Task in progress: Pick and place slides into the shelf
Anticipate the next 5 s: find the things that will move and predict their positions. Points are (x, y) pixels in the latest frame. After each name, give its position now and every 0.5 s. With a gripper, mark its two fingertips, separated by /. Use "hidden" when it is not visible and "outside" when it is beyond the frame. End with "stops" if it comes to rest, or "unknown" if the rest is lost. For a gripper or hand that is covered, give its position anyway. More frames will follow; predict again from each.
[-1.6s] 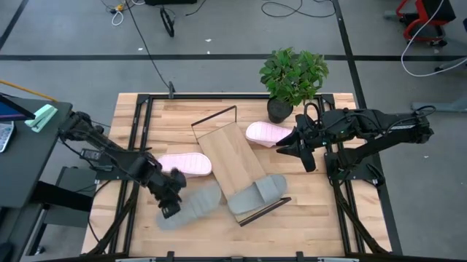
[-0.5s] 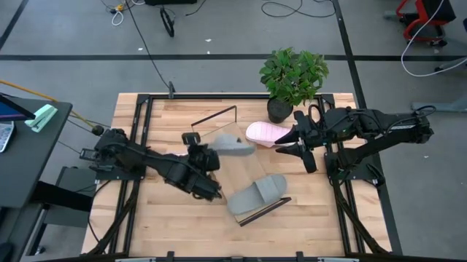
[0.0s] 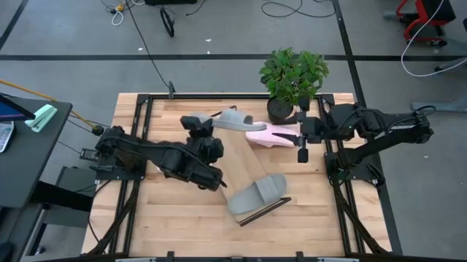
gray slide sandal: (230, 121) (230, 113) (229, 109) (228, 111) (228, 114) (228, 115) (228, 115) (228, 115) (229, 115) (230, 117) (233, 121)
robot's left gripper: (212, 120)/(213, 122) (214, 110)/(214, 112) (212, 107)/(213, 109) (212, 110)/(213, 112) (212, 112)/(213, 114) (213, 113)/(213, 115) (213, 113)/(213, 114) (212, 113)/(213, 115) (213, 113)/(213, 115) (214, 115)/(215, 117) (215, 116)/(216, 118)
robot's right gripper: (272, 134)/(273, 125) (278, 126)/(278, 121) (277, 132)/(277, 132) (277, 125)/(273, 128) (281, 134)/(278, 131) (283, 120)/(285, 115) (270, 127)/(269, 130) (273, 120)/(270, 126) (271, 120)/(265, 130) (264, 121)/(259, 131) (262, 123)/(261, 124)

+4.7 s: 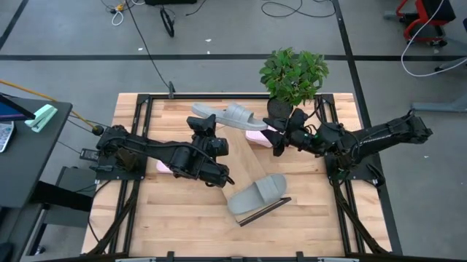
gray slide sandal: (230, 117) (235, 124) (241, 131) (246, 138) (250, 147) (255, 156) (256, 162) (253, 166) (252, 170) stops
robot's left gripper: (215, 116)/(215, 117) (214, 114)/(217, 121) (214, 118)/(216, 126) (212, 124)/(214, 131) stops
robot's right gripper: (263, 119)/(259, 128) (261, 123)/(261, 124) (266, 128)/(265, 129) (275, 141)/(275, 142) (278, 158)/(278, 158) (281, 155)/(281, 155) (280, 155)/(281, 155) (276, 153)/(276, 153) (277, 160)/(277, 160) stops

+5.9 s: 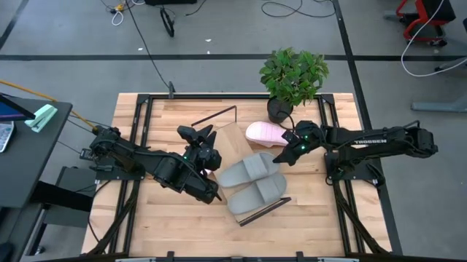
robot's right gripper: (273, 162)/(273, 161) (275, 162)/(275, 162) (275, 162)/(275, 161) (276, 164)/(276, 163) (276, 164)/(276, 163) (276, 167)/(276, 165) (277, 168)/(277, 165) (277, 167)/(278, 162) (278, 167)/(279, 162) (279, 169)/(280, 163) (282, 169)/(283, 164)

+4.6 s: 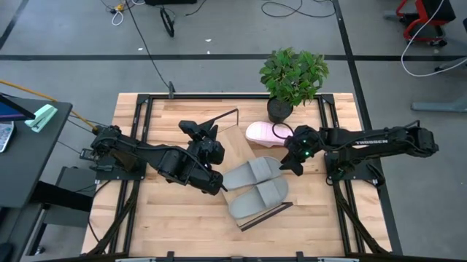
robot's left gripper: (213, 120)/(217, 125) (213, 120)/(217, 125) (214, 125)/(217, 131) (214, 131)/(217, 135) (206, 129)/(208, 133) (211, 138)/(213, 142) (211, 148)/(211, 152) (209, 146)/(209, 149) (209, 148)/(210, 152) (204, 158)/(204, 165) (199, 162)/(200, 175)
robot's right gripper: (280, 169)/(281, 163) (283, 168)/(284, 163) (291, 168)/(292, 162) (300, 161)/(300, 152) (299, 160)/(300, 152) (298, 159)/(298, 151) (289, 155)/(292, 148) (285, 154)/(288, 147) stops

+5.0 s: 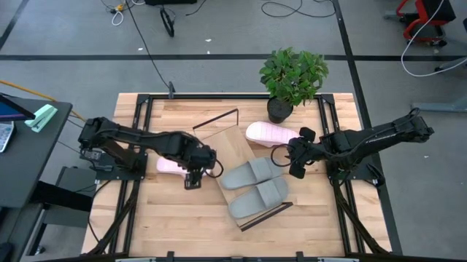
pink slide sandal: (184, 164) (184, 164) (184, 164) (184, 164) (184, 164) (187, 158) (193, 149) (198, 139) (216, 130) (232, 128) (236, 127)
robot's left gripper: (199, 162)/(200, 175) (200, 164)/(202, 177) (201, 167)/(204, 183) (198, 166)/(202, 184) (196, 164)/(201, 178) (194, 169)/(195, 173) (182, 165)/(184, 167) (192, 139)/(195, 140) (207, 132)/(210, 133) (223, 135)/(226, 135) (225, 128)/(227, 127)

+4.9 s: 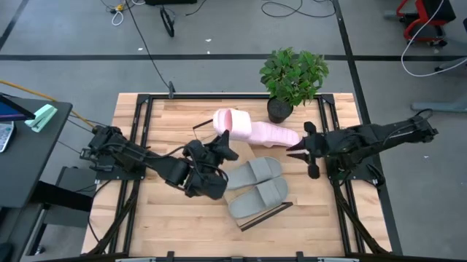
pink slide sandal: (236, 127) (232, 128) (228, 129) (227, 130) (228, 127) (228, 127) (224, 126) (226, 128) (226, 127) (227, 128) (232, 135)
robot's left gripper: (225, 131)/(227, 130) (216, 123)/(218, 123) (212, 130)/(214, 130) (210, 131)/(212, 131) (210, 130)/(212, 130) (210, 129)/(212, 129) (210, 127)/(212, 127) (211, 129)/(213, 129) (211, 129)/(212, 129) (211, 129)/(213, 129) (213, 138)/(222, 141)
robot's right gripper: (287, 155)/(287, 151) (287, 142)/(288, 136) (279, 139)/(279, 138) (275, 137)/(272, 139) (262, 138)/(259, 140) (259, 135)/(256, 139) (250, 135)/(248, 138) (248, 139)/(247, 141) (249, 131)/(248, 134) (248, 134)/(248, 135) (251, 133)/(251, 133)

